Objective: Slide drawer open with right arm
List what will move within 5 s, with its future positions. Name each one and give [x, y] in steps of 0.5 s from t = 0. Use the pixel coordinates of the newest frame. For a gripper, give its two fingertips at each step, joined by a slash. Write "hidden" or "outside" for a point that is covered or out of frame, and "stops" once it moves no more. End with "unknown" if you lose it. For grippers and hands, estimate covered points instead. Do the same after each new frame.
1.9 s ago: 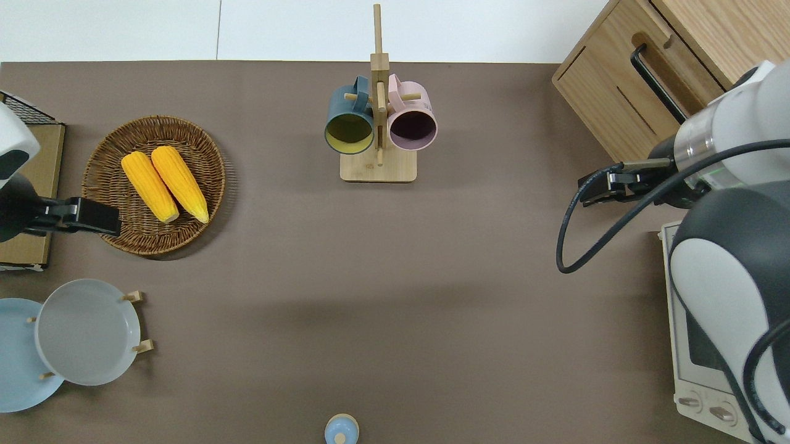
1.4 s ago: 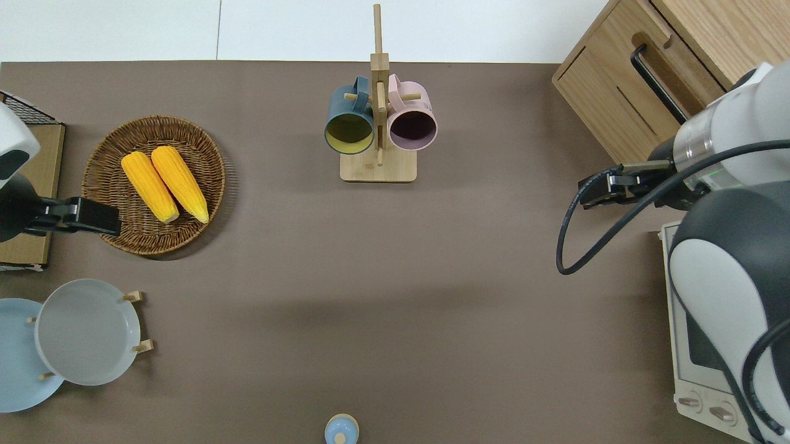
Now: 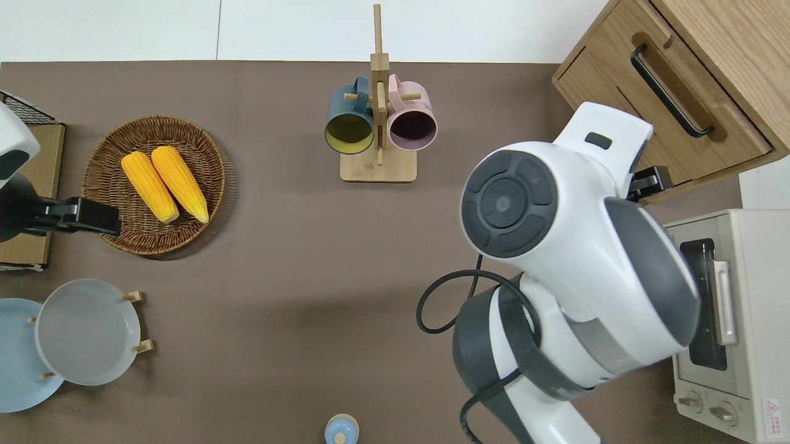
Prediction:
wooden drawer with black handle: [744, 47] [744, 47] [744, 47] [744, 47] [744, 47] [744, 47] [744, 47] [744, 47] [743, 48] [732, 55] [691, 82]
robot's right gripper: [646, 187]/[577, 207] [620, 175]/[564, 199] [611, 137]/[569, 166] [634, 108]/[600, 137] [653, 90]/[621, 119] [670, 82]/[637, 110] [686, 74]/[654, 102] [679, 79]/[667, 88] [677, 79]/[670, 85] [667, 86]/[660, 92] [618, 120]/[612, 125]

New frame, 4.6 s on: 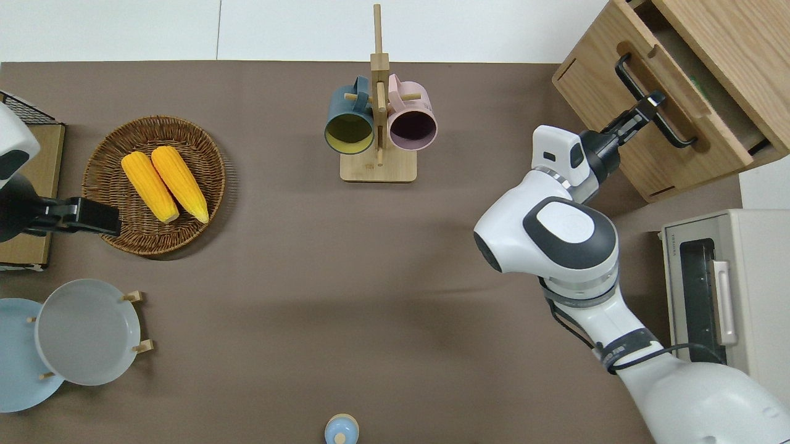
wooden drawer with black handle: [729, 57] [683, 88] [651, 110] [633, 123] [626, 128] stops
robot's right gripper: [657, 93]/[650, 98] [610, 126]/[605, 130] [572, 154]/[567, 157] [554, 169]/[549, 172] [548, 173]/[544, 176] [557, 168]/[539, 182] [550, 170]/[528, 186] [508, 185]/[488, 198] [504, 197]/[473, 210] [517, 206]/[465, 218] [565, 207]/[496, 214]

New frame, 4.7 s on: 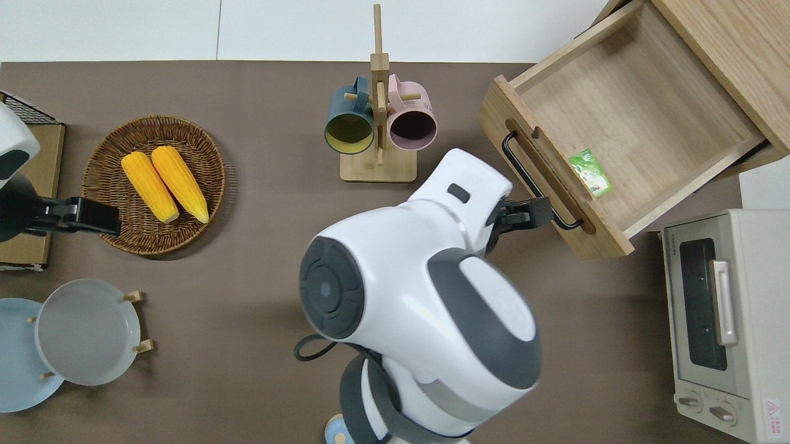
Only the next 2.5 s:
robot's right gripper: [541, 205]/[479, 215] [604, 201]/[531, 207] [699, 188]/[630, 196] [723, 197]/[658, 204] [718, 200]/[655, 205] [705, 203]/[643, 205]

